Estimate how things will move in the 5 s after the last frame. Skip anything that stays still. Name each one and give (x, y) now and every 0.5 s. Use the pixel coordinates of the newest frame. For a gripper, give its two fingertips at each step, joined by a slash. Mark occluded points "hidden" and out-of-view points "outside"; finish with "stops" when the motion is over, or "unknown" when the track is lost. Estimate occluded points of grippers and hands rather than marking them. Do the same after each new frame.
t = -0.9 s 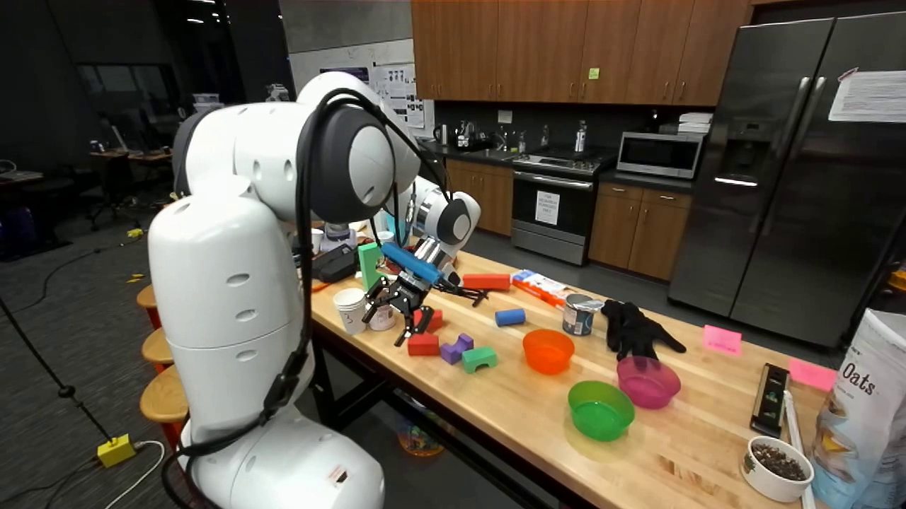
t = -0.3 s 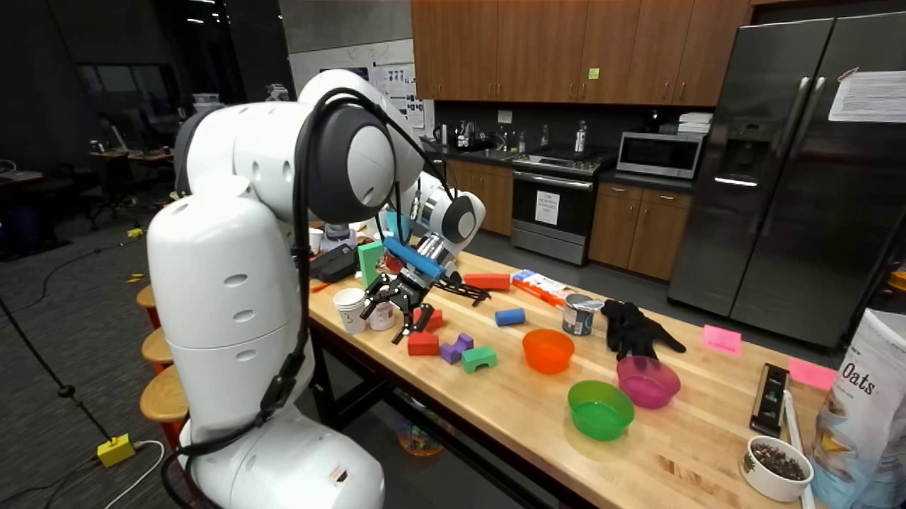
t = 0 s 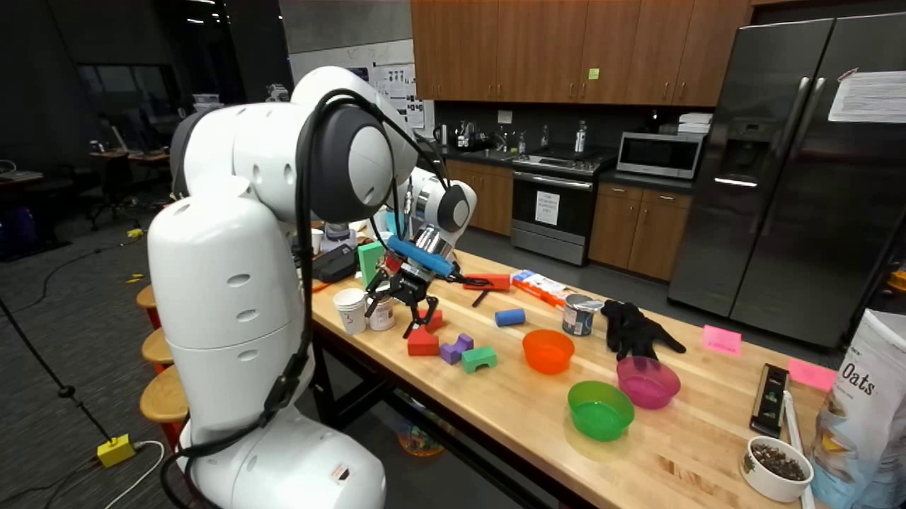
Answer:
gripper: (404, 339)/(369, 319) (402, 319)/(361, 312) (380, 296)/(337, 305) (355, 296)/(320, 318) (332, 299)/(302, 324) (315, 298)/(286, 321) (317, 303)/(286, 324) (330, 308)/(299, 328) (359, 311)/(331, 333) (373, 282)/(352, 308) (381, 288)/(364, 315)

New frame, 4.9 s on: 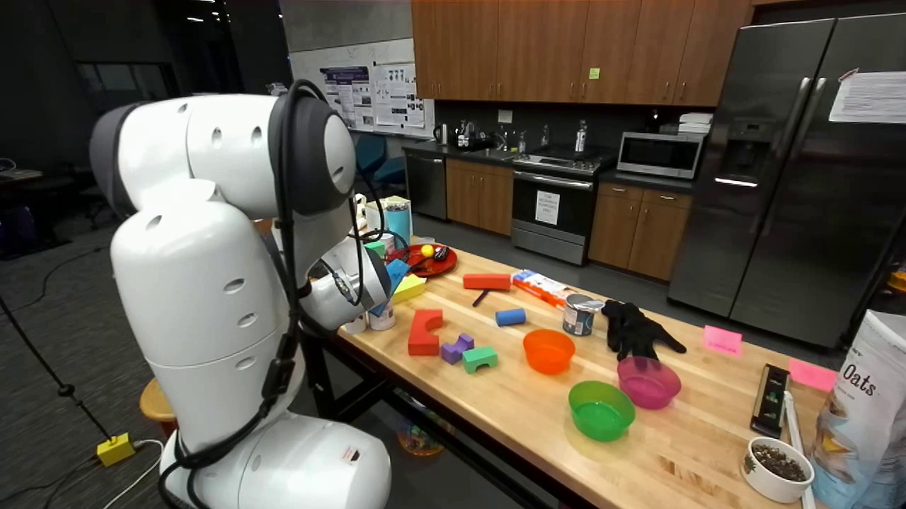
tin can with pale label: (379, 310) (379, 310) (377, 309) (366, 307) (354, 304) hidden hidden (353, 300) stops
gripper: (379, 289)/(362, 315) (402, 270)/(387, 297) (416, 259)/(402, 287) (382, 276)/(366, 302) (372, 304)/(352, 328) (378, 310)/(354, 331) (386, 296)/(361, 317) (372, 277)/(350, 305) (346, 274)/(326, 307) stops

